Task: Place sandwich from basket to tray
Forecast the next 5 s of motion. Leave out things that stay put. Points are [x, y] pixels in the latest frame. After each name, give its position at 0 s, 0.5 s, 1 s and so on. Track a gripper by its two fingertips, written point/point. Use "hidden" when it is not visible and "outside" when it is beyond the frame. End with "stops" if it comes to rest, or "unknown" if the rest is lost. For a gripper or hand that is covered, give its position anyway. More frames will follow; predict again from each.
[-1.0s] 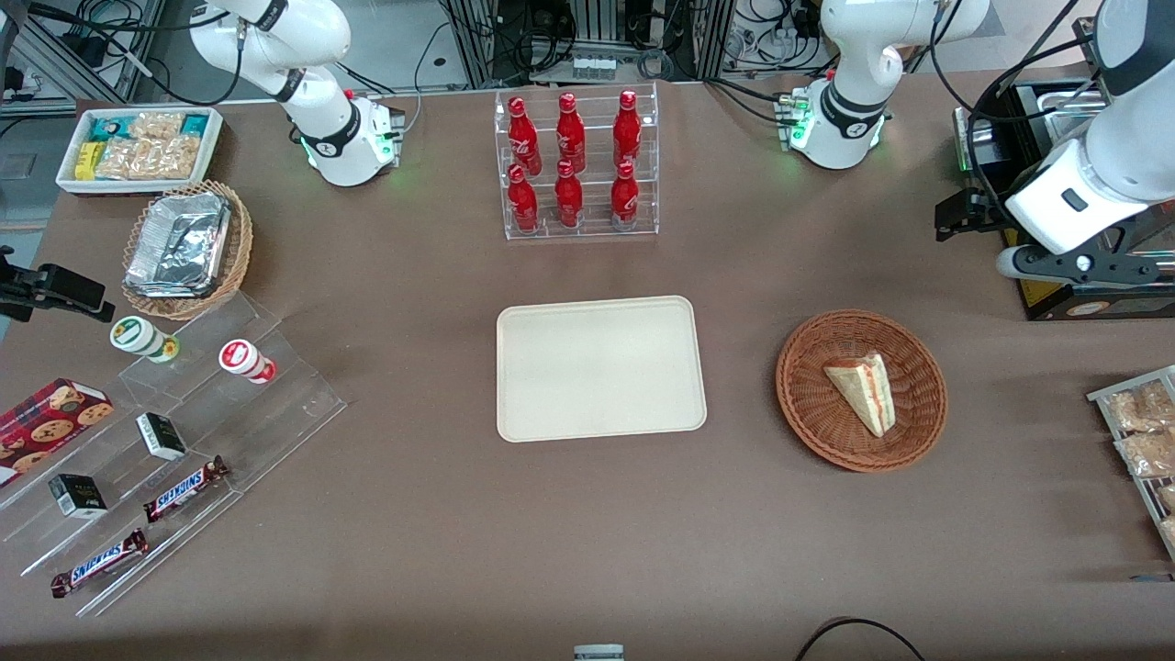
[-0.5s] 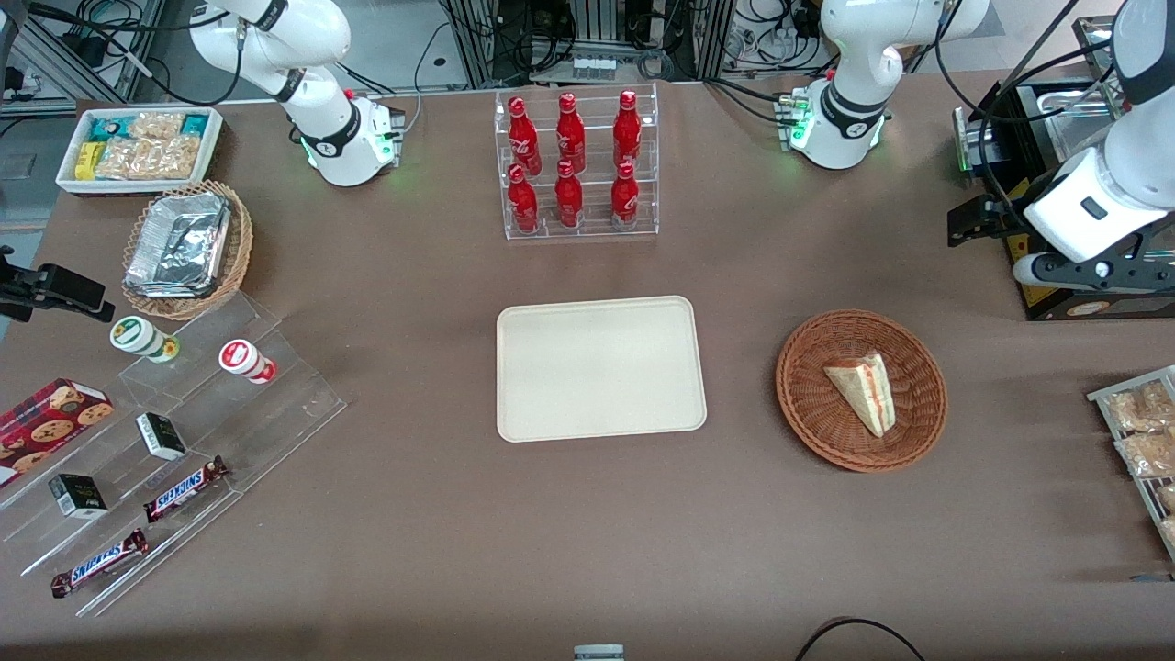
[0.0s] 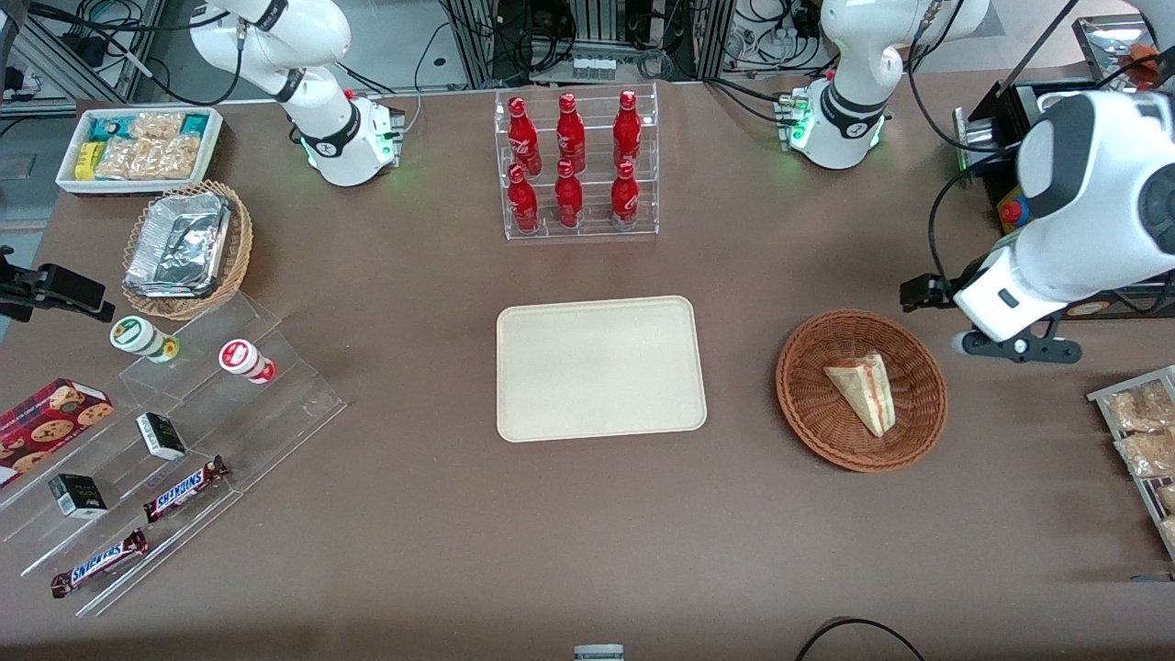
triangular sandwich: [863, 391] [863, 391] [863, 391] [863, 391] [863, 391] [863, 391] [864, 391] [852, 378] [788, 365] [711, 353] [630, 353]
gripper: [908, 306]/[972, 312] [877, 339]/[934, 338] [862, 362]/[911, 345] [859, 375]/[899, 349] [851, 385]/[889, 359] [850, 386]/[878, 365] [858, 380]/[869, 372] [855, 361]/[862, 356] [799, 337]/[806, 334] [705, 326]/[714, 325] [628, 330]/[636, 328]

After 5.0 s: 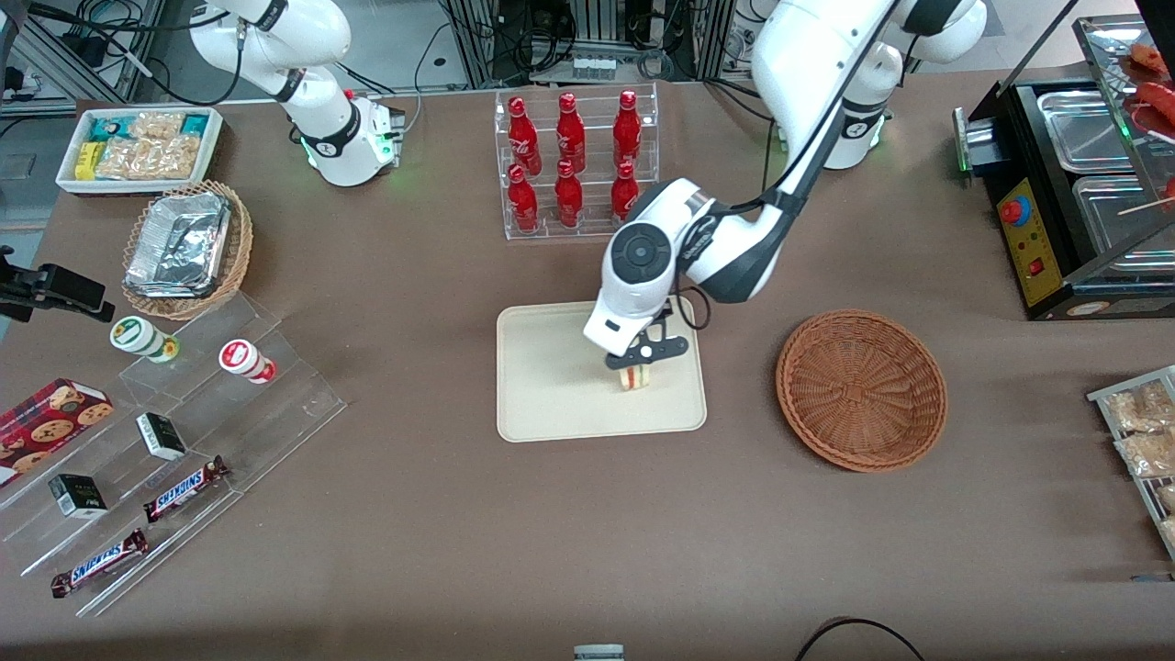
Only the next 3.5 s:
triangular sandwich: [628, 353] [607, 358] [602, 366] stops
gripper: [626, 330]/[634, 328] [601, 337]/[608, 335] [596, 348]/[603, 346] [577, 355]/[612, 343] [583, 333]/[636, 316] [659, 334]/[717, 321] [762, 323]/[826, 322] [835, 294]/[901, 301]

